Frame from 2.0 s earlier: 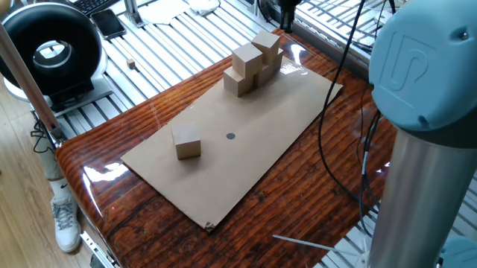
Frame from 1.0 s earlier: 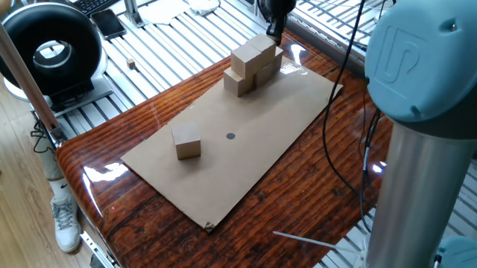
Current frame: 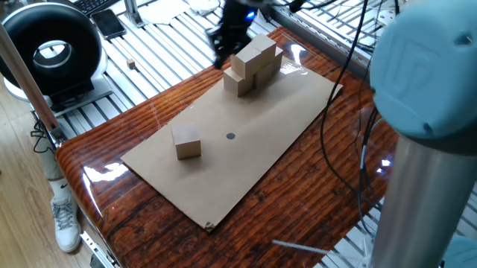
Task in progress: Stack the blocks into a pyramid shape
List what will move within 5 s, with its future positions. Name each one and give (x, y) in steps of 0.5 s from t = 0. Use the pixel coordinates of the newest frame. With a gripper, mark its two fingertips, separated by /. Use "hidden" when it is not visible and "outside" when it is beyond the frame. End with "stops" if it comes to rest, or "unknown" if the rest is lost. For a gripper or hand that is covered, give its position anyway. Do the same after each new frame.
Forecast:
gripper: (210, 66)/(223, 66) (183, 79)/(204, 80) (193, 96)/(210, 92) (209, 93)/(224, 81) (198, 96)/(215, 85) (184, 104)/(207, 95) (174, 118)/(200, 110) (175, 122)/(203, 117) (166, 127)/(198, 124) (170, 131)/(195, 128) (178, 131)/(188, 129)

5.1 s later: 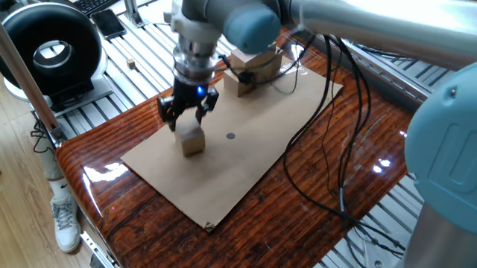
wooden cube block: (190, 138) (196, 112) (196, 112) (202, 102) (213, 82) (226, 68) (244, 49) stops
gripper: (183, 128)/(186, 127) (190, 104)/(190, 104) (205, 75)/(206, 74) (227, 49)/(228, 49) (236, 43)/(237, 43) (232, 49)/(232, 49) (226, 59)/(227, 59) (220, 61)/(220, 61) (215, 56)/(215, 55) (229, 39)/(229, 39) (245, 29)/(245, 29)

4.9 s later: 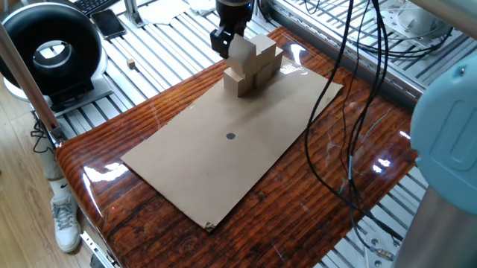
wooden cube block: (241, 54) (247, 39) (259, 26) (256, 32) (254, 33) (252, 31) (252, 31) (252, 31) (252, 33) stops
gripper: (217, 52)/(217, 52) (232, 37)/(232, 37) (248, 26)/(248, 26) (251, 18)/(251, 18) (249, 24)/(249, 24) (247, 27)/(247, 27) (245, 26)/(245, 25) (244, 26)/(244, 26) (245, 28)/(247, 27) stops

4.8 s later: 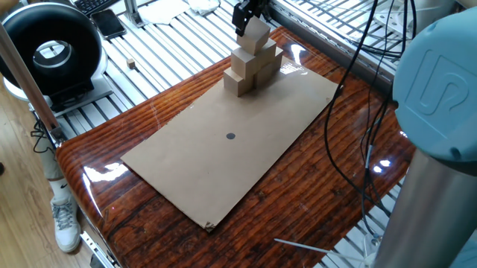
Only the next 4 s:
gripper: (240, 33)/(250, 25) (242, 33)/(254, 22) (239, 35)/(252, 24) (237, 35)/(252, 23) (236, 35)/(252, 23) (239, 34)/(254, 21) (246, 28)/(253, 21) (245, 25)/(246, 25) (236, 32)/(236, 32)

